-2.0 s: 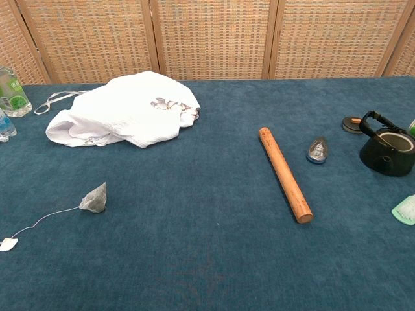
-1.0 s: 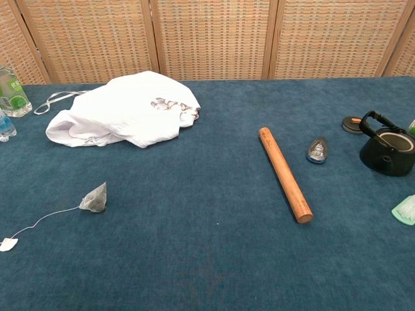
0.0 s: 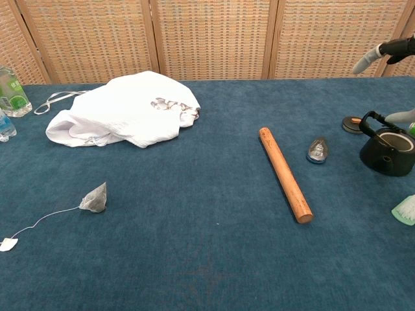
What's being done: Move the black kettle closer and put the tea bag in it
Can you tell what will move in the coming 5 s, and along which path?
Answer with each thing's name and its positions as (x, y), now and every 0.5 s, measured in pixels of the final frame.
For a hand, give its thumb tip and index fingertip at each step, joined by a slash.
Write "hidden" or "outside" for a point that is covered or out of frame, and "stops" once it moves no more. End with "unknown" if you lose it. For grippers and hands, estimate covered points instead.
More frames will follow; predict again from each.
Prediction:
black kettle: (387, 148) (387, 148) (387, 148) (387, 148) (387, 148) (394, 149) (399, 152) (403, 155) (406, 159) stops
right robot hand: (386, 119)/(355, 72) (370, 130)/(337, 95) (370, 137)/(340, 110) (373, 141)/(345, 118) (375, 142)/(351, 124) (385, 136)/(368, 123) (390, 132)/(380, 120) (398, 132)/(393, 121) (412, 136)/(409, 123) (414, 138)/(414, 126) (414, 141)/(414, 133)

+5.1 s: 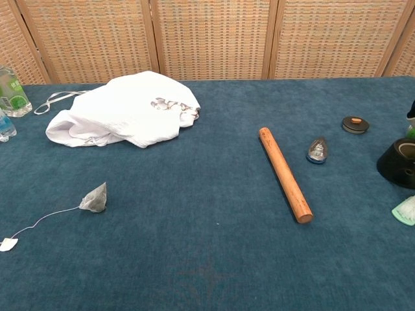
black kettle: (407, 159) (407, 161) (396, 163) (370, 140) (322, 127) (268, 126) (238, 140) (216, 156) (205, 167) (197, 177) (196, 181)
right robot hand: (414, 141)/(414, 134) (414, 143)/(414, 132) (414, 138)/(414, 123) (388, 121)/(401, 100) (339, 104)/(359, 79) (284, 100)/(301, 75) (248, 115)/(264, 90) (227, 131)/(240, 108) (213, 144)/(223, 124) (202, 156)/(211, 137) (195, 164)/(202, 147)

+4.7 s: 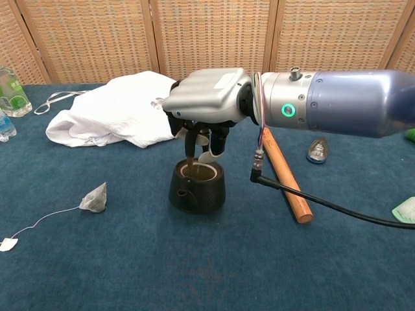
black kettle: (196, 179) (196, 182) (186, 199) (184, 202) (182, 198) stops
left robot hand: outside outside outside outside outside outside outside outside (0, 152)/(34, 104) (6, 182)/(60, 142) (1, 209)/(43, 178)
right robot hand: (199, 159)/(207, 142) (192, 168)/(199, 151) (192, 179)/(199, 164) (196, 193)/(184, 174) (199, 192)/(164, 163) (206, 174)/(166, 140) (234, 149)/(195, 115) (302, 121)/(266, 85) (361, 113)/(329, 72) (391, 118)/(362, 76) (400, 125)/(371, 82)

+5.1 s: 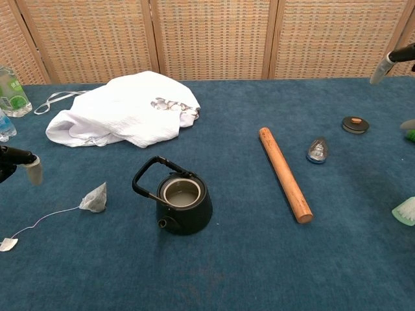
left robot hand: (0, 214)/(37, 184) (0, 234)/(17, 210) (0, 246)/(8, 226) (0, 251)/(7, 232) (0, 253)/(9, 235) (0, 254)/(12, 237) (0, 253)/(14, 238) (3, 251)/(16, 238) (8, 247)/(18, 239) (14, 238)/(18, 238) (13, 217)/(16, 217)
right robot hand: (401, 126)/(372, 84) (398, 132)/(369, 91) (398, 136)/(369, 95) (399, 138)/(370, 97) (401, 140)/(372, 99) (403, 141)/(375, 100) (405, 143)/(377, 101) (408, 144)/(379, 102) (410, 146)/(381, 104) stops

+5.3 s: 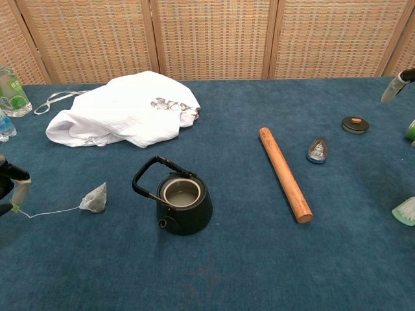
pyramid tea bag: (95, 200) (98, 197) (80, 189) (89, 161) (121, 147) (156, 158) (145, 173) (152, 174) (152, 172) (190, 181) (193, 189)
left robot hand: (12, 205)/(15, 206) (6, 155)/(10, 156) (21, 103)/(25, 104) (46, 59)/(51, 59) (93, 33)/(98, 34) (133, 49)/(137, 50) (155, 74)/(159, 74) (172, 86)/(176, 87) (185, 85)/(189, 86) (194, 86)/(198, 87) (180, 104)/(184, 105)
right robot hand: (412, 144)/(383, 102) (411, 143)/(383, 101) (411, 143)/(385, 100) (411, 142)/(386, 99) (412, 142)/(388, 99) (414, 144)/(394, 100) (414, 145)/(400, 102) (414, 146)/(404, 103) (414, 146)/(408, 103) (414, 146)/(411, 103) (414, 147)/(412, 103)

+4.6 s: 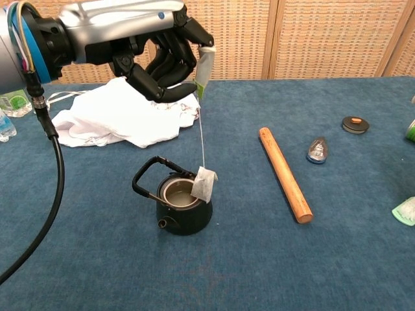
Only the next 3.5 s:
pyramid tea bag: (204, 184) (190, 191) (185, 199) (185, 202) stops
left robot hand: (196, 86)/(200, 87) (174, 110)/(178, 111) (162, 125)/(166, 126) (176, 135)/(179, 136) (191, 154)/(241, 124) (175, 140)/(230, 94) (51, 109)/(91, 52) outside

